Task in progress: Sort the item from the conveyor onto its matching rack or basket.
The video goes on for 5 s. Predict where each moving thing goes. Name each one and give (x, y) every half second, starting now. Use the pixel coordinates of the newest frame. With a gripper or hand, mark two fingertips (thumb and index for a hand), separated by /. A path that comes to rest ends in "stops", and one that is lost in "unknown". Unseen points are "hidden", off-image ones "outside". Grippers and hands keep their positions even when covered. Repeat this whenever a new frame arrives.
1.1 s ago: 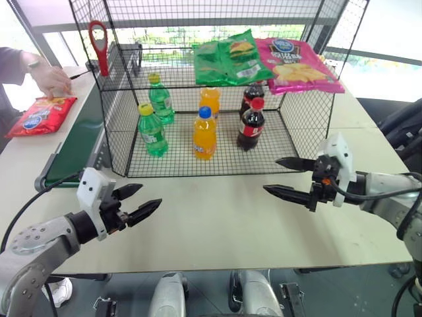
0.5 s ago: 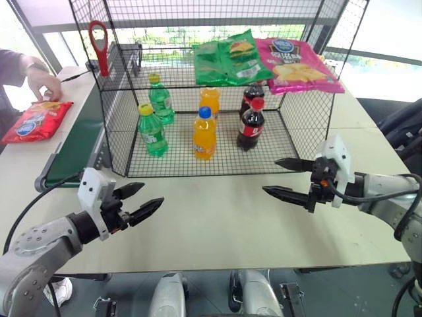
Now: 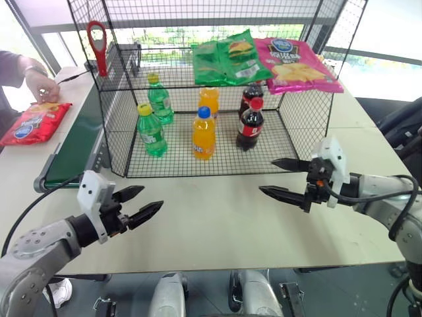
red chip bag: (36, 124) (34, 98) (105, 25) (124, 52) (113, 67) (104, 86) (96, 106) (87, 127) (70, 124) (44, 103) (51, 107)
left gripper: (145, 187)/(164, 201) (144, 186)/(164, 200) (105, 180)/(130, 197) (34, 162)/(20, 186) (1, 157)/(51, 158) (40, 135)/(65, 158) (50, 133)/(68, 153) (60, 131)/(71, 147) (47, 145)/(49, 148) (24, 128)/(26, 132) (20, 145)/(21, 149)
right gripper: (271, 162)/(258, 188) (267, 162)/(255, 188) (253, 147)/(241, 174) (237, 137)/(222, 164) (239, 140)/(225, 166) (244, 143)/(227, 169) (247, 146)/(230, 172) (251, 149)/(233, 175) (253, 148)/(236, 175) (254, 146)/(238, 171) (267, 138)/(250, 161)
human hand: (40, 102)/(52, 101) (38, 79)/(51, 80) (90, 20)/(101, 11) (91, 19)/(104, 13) outside outside outside outside outside outside outside

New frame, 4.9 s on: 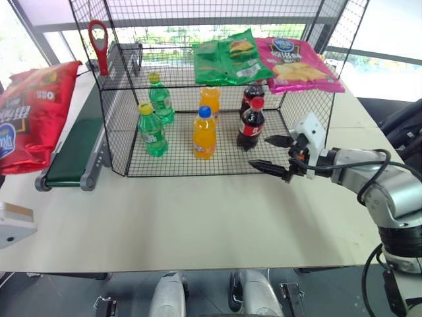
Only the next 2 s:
red chip bag: (32, 118) (129, 63) (146, 44) (145, 54) (146, 59)
left gripper: (0, 159)/(0, 163) (101, 89)/(103, 94) (130, 62)/(131, 66) (131, 68)/(133, 73) (131, 74)/(134, 85)
right gripper: (264, 139)/(248, 162) (276, 133)/(258, 157) (285, 130)/(263, 154) (284, 129)/(262, 152) (286, 126)/(262, 149)

